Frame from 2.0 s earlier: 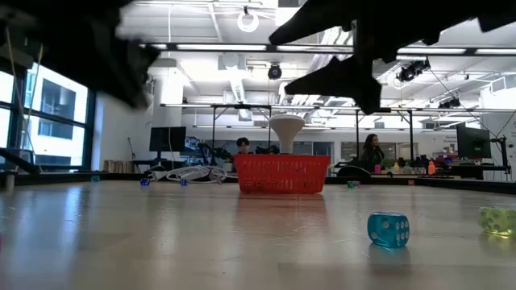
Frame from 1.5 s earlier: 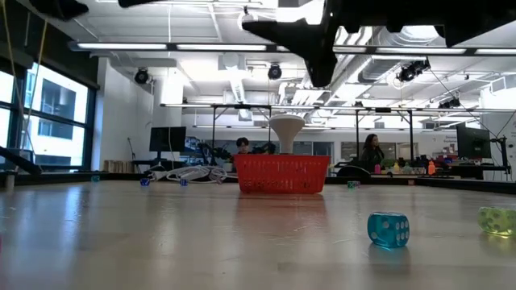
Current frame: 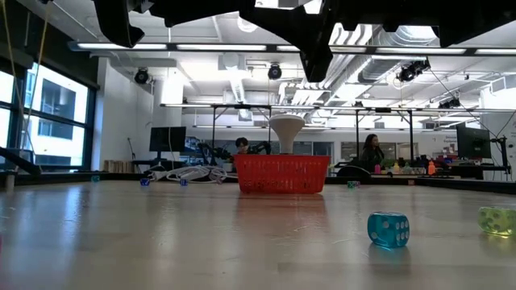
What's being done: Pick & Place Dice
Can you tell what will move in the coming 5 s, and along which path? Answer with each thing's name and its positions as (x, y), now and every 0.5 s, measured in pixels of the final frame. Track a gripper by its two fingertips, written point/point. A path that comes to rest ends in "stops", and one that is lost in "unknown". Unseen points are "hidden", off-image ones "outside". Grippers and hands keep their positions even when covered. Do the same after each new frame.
red die: hidden hidden hidden hidden (266, 118) (281, 146) hidden hidden hidden hidden hidden
robot's left gripper: outside outside/(253, 1) (254, 0)/(252, 4) outside/(247, 2) (237, 49)/(235, 41) (216, 89)/(209, 83) (216, 91)/(208, 83) (205, 88)/(193, 77) (199, 89)/(185, 77) (197, 93)/(182, 83) (195, 96)/(182, 84)
robot's right gripper: outside/(244, 9) outside/(245, 1) outside/(245, 2) (246, 16)/(246, 23) (266, 130)/(269, 131) (278, 147)/(288, 148) (264, 139)/(280, 142) (324, 106)/(323, 114) (463, 116)/(438, 132) outside/(503, 190) (504, 206)/(462, 203)

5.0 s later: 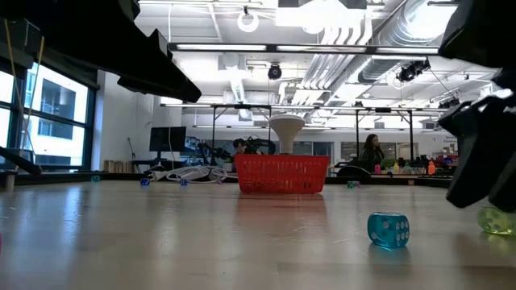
robot's right gripper: (504, 206)/(462, 203) (497, 247)/(461, 235) outside/(502, 249) (467, 226)/(459, 222) (294, 116)/(295, 116) (279, 133)/(285, 133) (278, 87)/(273, 100) (418, 127)/(366, 136) (425, 205)/(359, 212) (438, 241)/(368, 240) (395, 246)/(376, 245)

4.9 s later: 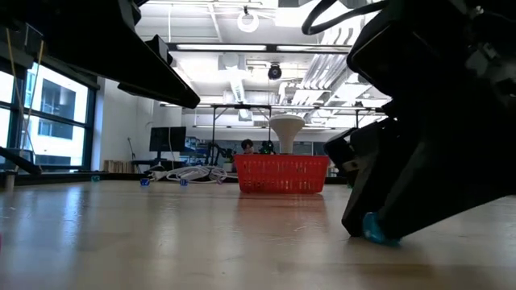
robot's left gripper: (194, 102)/(181, 93) (194, 102)/(181, 93) (194, 103)/(181, 93) (191, 107)/(177, 99) stops
robot's right gripper: (400, 244)/(370, 242) (400, 229)/(389, 228) (304, 89)/(304, 89) (289, 133)/(293, 132) (304, 121)/(315, 120) (359, 157)/(371, 156) (349, 170)/(362, 172) (351, 183)/(365, 185) (343, 185)/(357, 188) stops

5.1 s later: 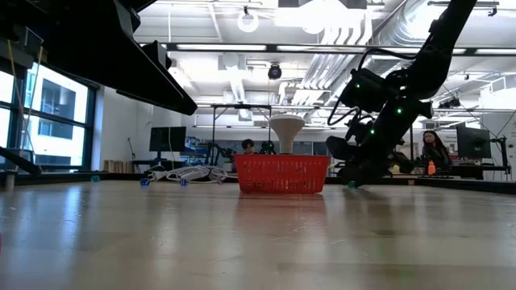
green die: (352, 184) (350, 184) (335, 166) hidden (293, 126) hidden hidden hidden hidden hidden hidden
robot's right gripper: (345, 184)/(354, 186) (347, 184)/(350, 185) (333, 167)/(335, 167) (306, 97)/(307, 99) (293, 123)/(298, 126) (293, 131)/(304, 136) (307, 102)/(317, 109) (336, 140)/(348, 143) (346, 168)/(358, 169) (345, 167)/(358, 169) (345, 186)/(358, 187)

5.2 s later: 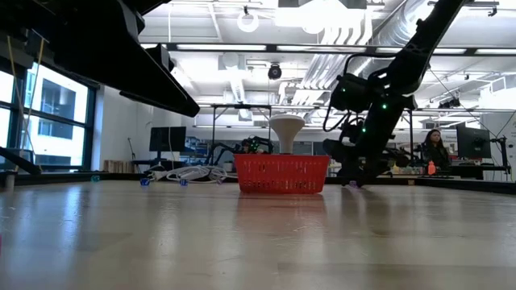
light purple die: (354, 184) (353, 184) (350, 183) (337, 177) (294, 108) (287, 125) hidden hidden hidden hidden hidden
robot's left gripper: (194, 111)/(181, 103) (193, 112)/(181, 103) (193, 112)/(181, 103) (193, 112)/(181, 103) (190, 117)/(178, 110) (190, 116)/(178, 108) (156, 118)/(125, 100) (63, 137)/outside (7, 183)/outside outside outside
robot's right gripper: (345, 186)/(359, 187) (349, 185)/(357, 186) (349, 185)/(354, 185) (333, 176)/(336, 176) (291, 108)/(293, 110) (282, 120)/(288, 124) (254, 42)/(258, 64) outside outside outside outside

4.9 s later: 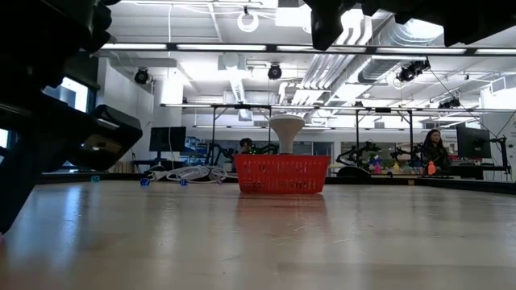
robot's left gripper: outside outside outside (224, 73)/(221, 72) (262, 125)/(263, 124) (261, 126)/(264, 125) (249, 89)/(250, 82) outside outside outside outside

